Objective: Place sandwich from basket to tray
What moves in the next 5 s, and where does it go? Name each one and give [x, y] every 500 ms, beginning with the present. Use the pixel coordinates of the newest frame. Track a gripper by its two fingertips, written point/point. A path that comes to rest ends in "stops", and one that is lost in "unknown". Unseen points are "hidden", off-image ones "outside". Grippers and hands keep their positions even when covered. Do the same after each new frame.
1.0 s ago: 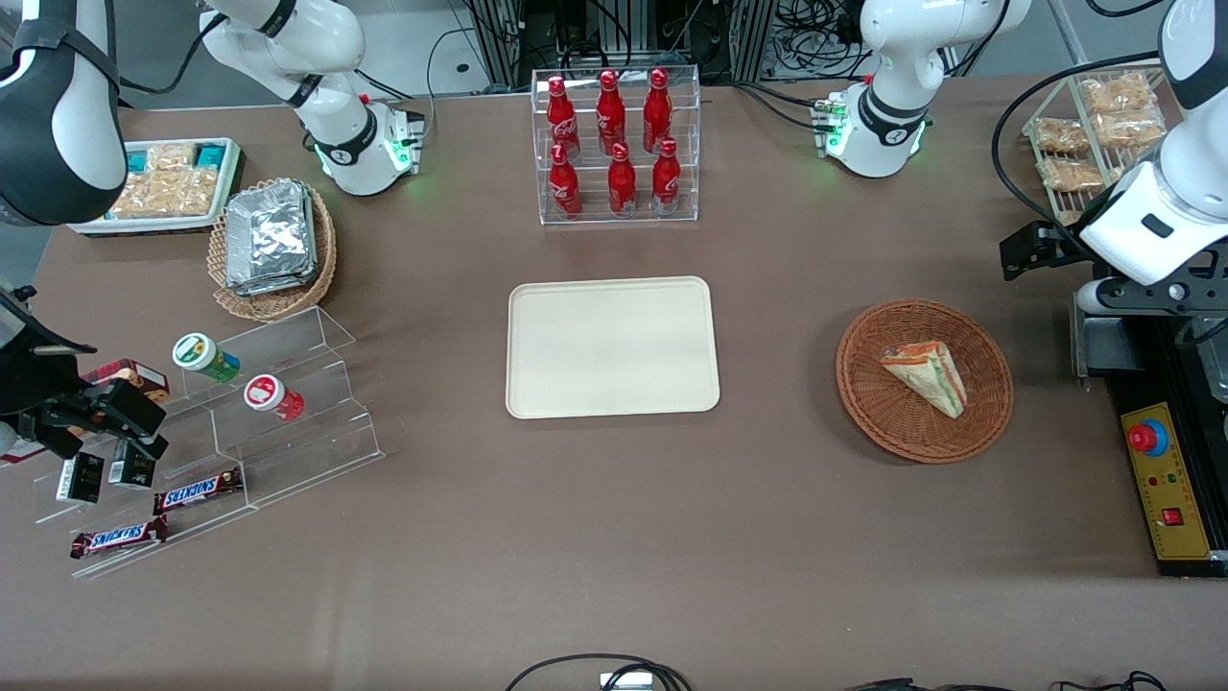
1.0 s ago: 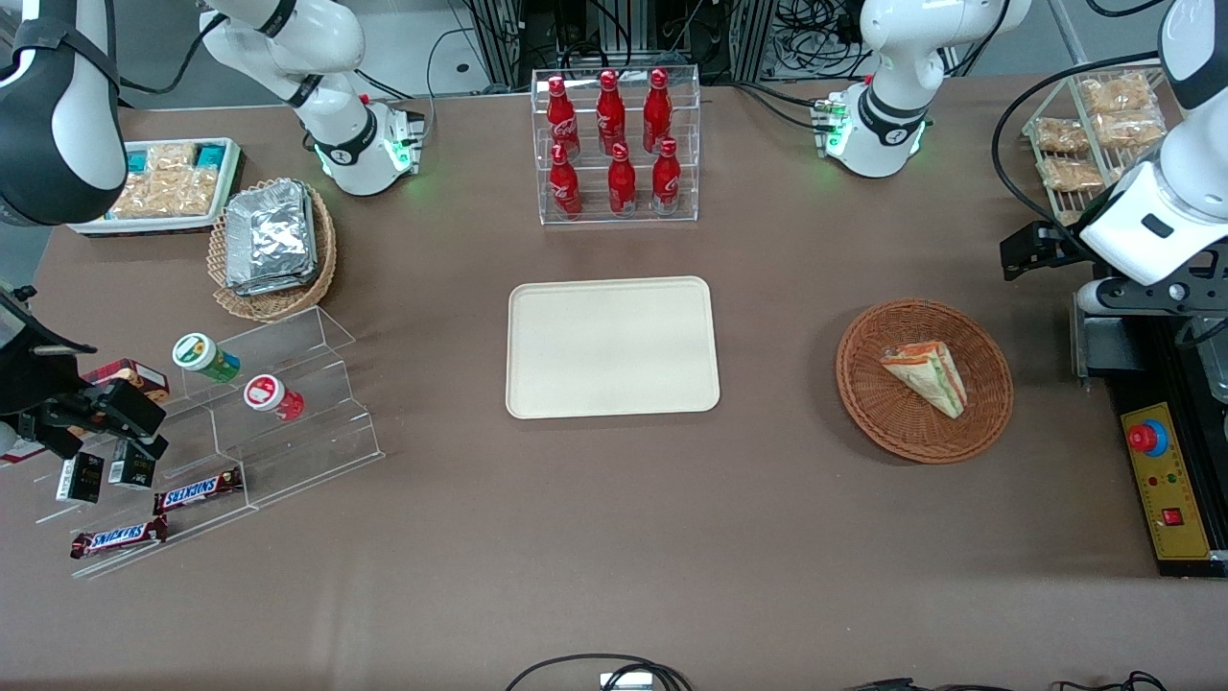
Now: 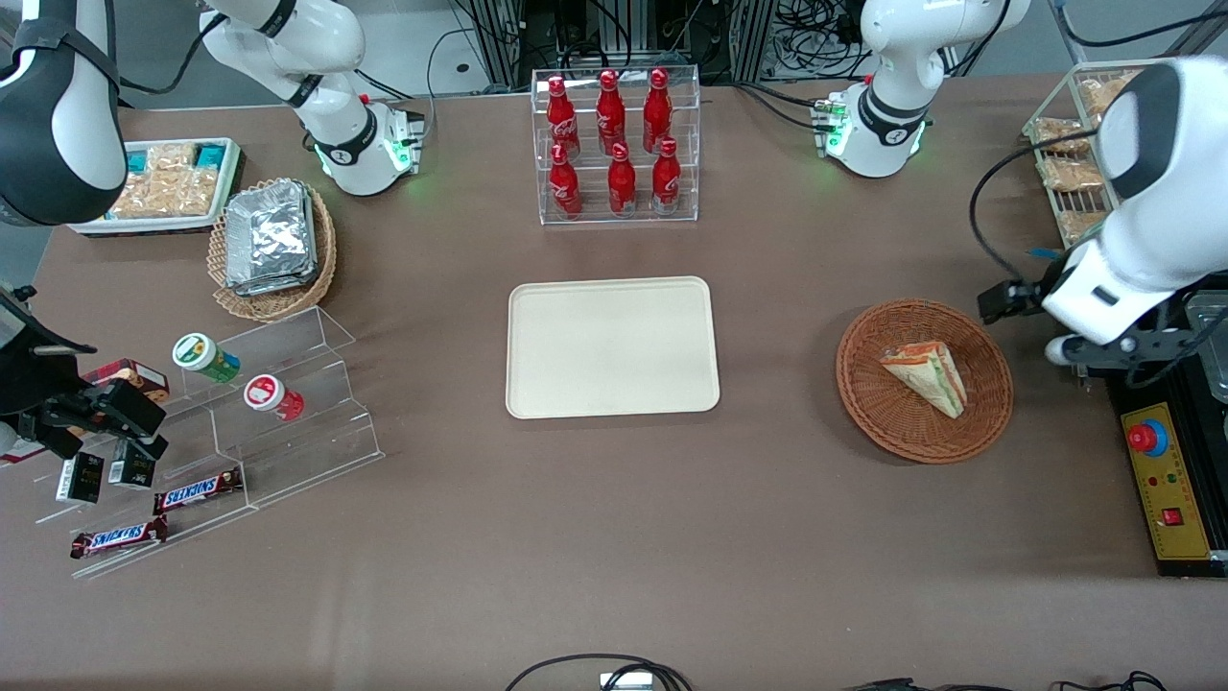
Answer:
wrapped triangular sandwich: [929, 376] [929, 376] [929, 376] [929, 376] [929, 376] [929, 376] [929, 376] [942, 373] [902, 374] [817, 369] [746, 357]
gripper: [989, 317]/[1061, 312] [948, 352]/[1005, 335] [933, 362]/[977, 333] [924, 378]/[959, 343] [922, 380]/[953, 345] [915, 383]/[943, 350] [919, 377]/[930, 363] [936, 371]/[942, 363] [894, 368]/[903, 361] [802, 350]/[813, 347] [728, 335]/[740, 334]

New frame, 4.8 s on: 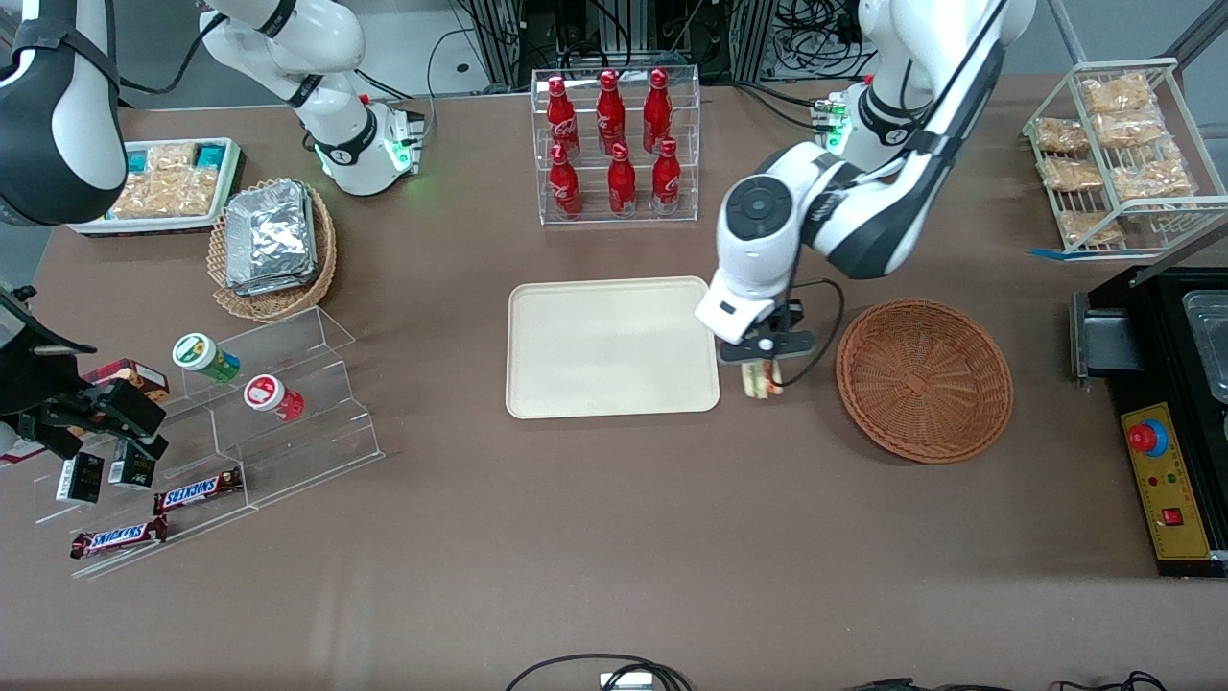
wrapped triangular sandwich: [760, 361] [723, 350] [687, 338] [671, 331] [668, 328] [668, 328] hidden [668, 328] stops
gripper: [749, 341]/[761, 339] [690, 327]/[701, 326] [666, 322]/[677, 322] [666, 324]/[677, 324] [658, 320]/[678, 320] [639, 322]/[687, 320] [659, 356]/[711, 346] [737, 397]/[789, 373] [816, 390]/[875, 364] [934, 341]/[1003, 321] [1003, 283]/[1080, 279]

